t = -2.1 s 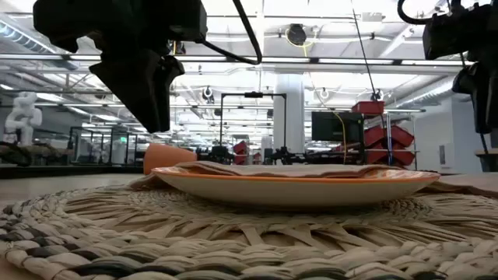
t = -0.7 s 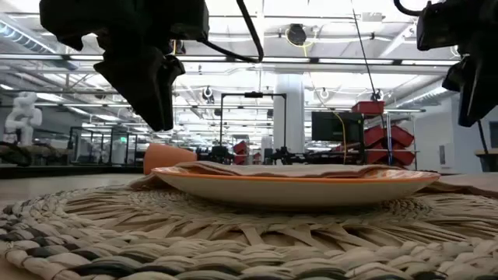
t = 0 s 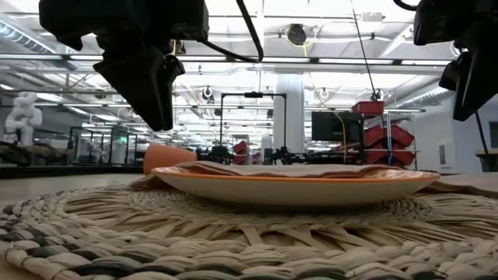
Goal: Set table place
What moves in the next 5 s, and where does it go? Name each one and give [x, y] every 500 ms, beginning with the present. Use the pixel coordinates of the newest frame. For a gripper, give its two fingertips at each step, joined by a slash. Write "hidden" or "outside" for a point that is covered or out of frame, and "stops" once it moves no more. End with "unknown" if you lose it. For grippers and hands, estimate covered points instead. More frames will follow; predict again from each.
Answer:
left gripper: [156, 131]/[170, 129] [167, 131]/[176, 129] [177, 131]/[183, 129] [184, 164]/[189, 163] [191, 167]/[197, 166] [188, 172]/[196, 171] [185, 178]/[195, 176] [187, 179]/[196, 178] [192, 179]/[199, 178] [197, 178]/[202, 177] [198, 169]/[202, 168]
right gripper: [454, 118]/[462, 121] [421, 116]/[428, 119] [387, 114]/[393, 117] [355, 112]/[360, 116] [402, 168]/[408, 169] [405, 174]/[413, 174] [407, 179]/[418, 180] [403, 181]/[414, 181] [394, 179]/[403, 180] [386, 178]/[392, 179] [380, 171]/[386, 172]

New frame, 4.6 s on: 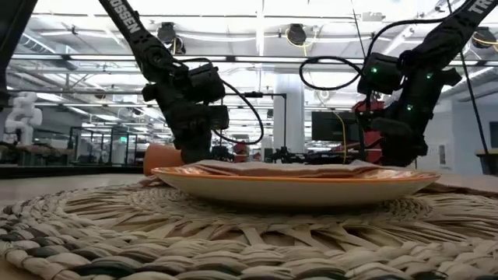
beige cloth napkin: [315, 173] [316, 173] [317, 173] [317, 173] [317, 173] [317, 173] [317, 173] [317, 173] [325, 169] [331, 162] [324, 151]
left gripper: [198, 178]/[203, 177] [198, 166]/[202, 165] [197, 154]/[201, 153] [199, 143]/[203, 142] [212, 137]/[217, 135] [224, 131]/[229, 128] [223, 131]/[227, 128] [221, 132]/[225, 130] [220, 133]/[224, 130] [218, 133]/[222, 131] [215, 134]/[219, 132]
right gripper: [384, 178]/[390, 179] [379, 170]/[385, 171] [373, 161]/[379, 163] [367, 155]/[374, 157] [360, 155]/[369, 158] [348, 152]/[366, 156] [357, 164]/[378, 166] [368, 173]/[387, 174] [365, 167]/[376, 167] [353, 150]/[358, 150] [321, 123]/[326, 124]

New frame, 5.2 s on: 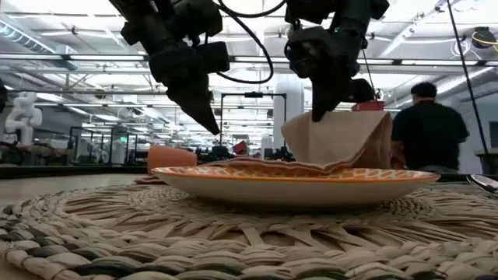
beige cloth napkin: [319, 151] [289, 156] [267, 158] [261, 161] [261, 161] [261, 161] [261, 161] [261, 161] [262, 161] [256, 166] [250, 169]
left gripper: [215, 135]/[219, 132] [212, 135]/[216, 133] [204, 136]/[208, 134] [202, 137]/[207, 135] [213, 142]/[217, 140] [223, 150]/[227, 147] [231, 166]/[237, 164] [224, 171]/[238, 169] [234, 176]/[243, 175] [241, 180]/[245, 178] [233, 181]/[237, 179]
right gripper: [314, 121]/[318, 121] [280, 144]/[285, 145] [260, 135]/[264, 137] [258, 130]/[263, 133] [272, 118]/[277, 119] [285, 106]/[290, 108] [289, 101]/[296, 103] [281, 88]/[287, 91] [279, 83]/[285, 86] [282, 81]/[288, 84] [284, 94]/[292, 97]

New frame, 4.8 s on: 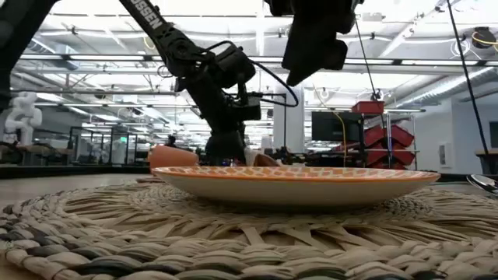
beige cloth napkin: [251, 169] [249, 170] [247, 170] [247, 170] [247, 170] [238, 174] [230, 179] stops
left gripper: [237, 180]/[240, 179] [226, 181]/[230, 180] [216, 180]/[223, 179] [217, 168]/[225, 166] [224, 158]/[228, 156] [220, 150]/[225, 148] [218, 143]/[222, 141] [226, 147]/[231, 146] [229, 156]/[236, 156] [223, 167]/[234, 166] [220, 174]/[232, 172]
right gripper: [286, 84]/[293, 86] [280, 115]/[289, 120] [273, 148]/[285, 152] [266, 165]/[274, 167] [256, 158]/[261, 161] [243, 155]/[248, 158] [239, 152]/[244, 156] [261, 146]/[268, 150] [283, 142]/[292, 149] [284, 158]/[302, 164] [277, 171]/[302, 175]

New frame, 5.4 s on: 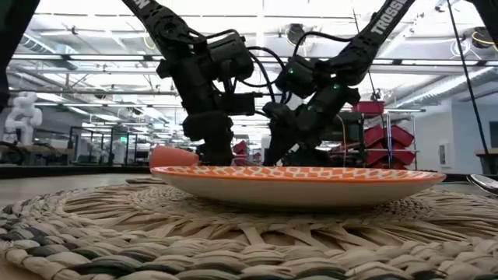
beige cloth napkin: [233, 175] [241, 173] [258, 167] [275, 162] [279, 162] [278, 158] [276, 155] hidden hidden hidden hidden
left gripper: [220, 176]/[230, 174] [221, 176]/[229, 175] [226, 175]/[233, 173] [226, 168]/[233, 166] [216, 164]/[221, 163] [214, 172]/[221, 170] [214, 177]/[221, 176] [216, 173]/[223, 171] [191, 111]/[197, 109] [167, 69]/[172, 66] [152, 96]/[156, 93]
right gripper: [263, 171]/[286, 176] [272, 172]/[278, 173] [270, 157]/[275, 159] [273, 145]/[277, 147] [274, 143]/[279, 144] [268, 135]/[272, 137] [265, 131]/[271, 133] [275, 138]/[286, 140] [245, 149]/[253, 152] [214, 162]/[223, 164] [187, 175]/[203, 177]

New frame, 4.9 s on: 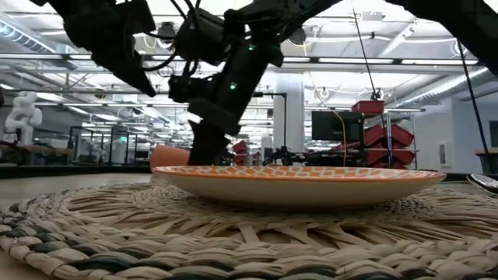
beige cloth napkin: hidden hidden hidden hidden [220, 159] [230, 157] [239, 154] [246, 152] stops
orange patterned plate: [299, 186] [299, 186] [293, 185] [288, 184] [282, 183] stops
left gripper: [151, 97]/[156, 94] [155, 92]/[160, 89] [156, 92]/[160, 88] [156, 91]/[161, 88] [157, 91]/[162, 87] [163, 106]/[170, 100] [169, 122]/[177, 113] [176, 143]/[188, 134] [184, 174]/[203, 165] [188, 182]/[209, 174] [195, 182]/[209, 177]
right gripper: [187, 174]/[204, 177] [186, 177]/[201, 178] [193, 164]/[204, 166] [199, 152]/[208, 153] [206, 139]/[212, 141] [221, 130]/[226, 132] [236, 121]/[241, 123] [244, 115]/[250, 118] [244, 116]/[249, 119] [241, 115]/[247, 117] [239, 114]/[245, 117]

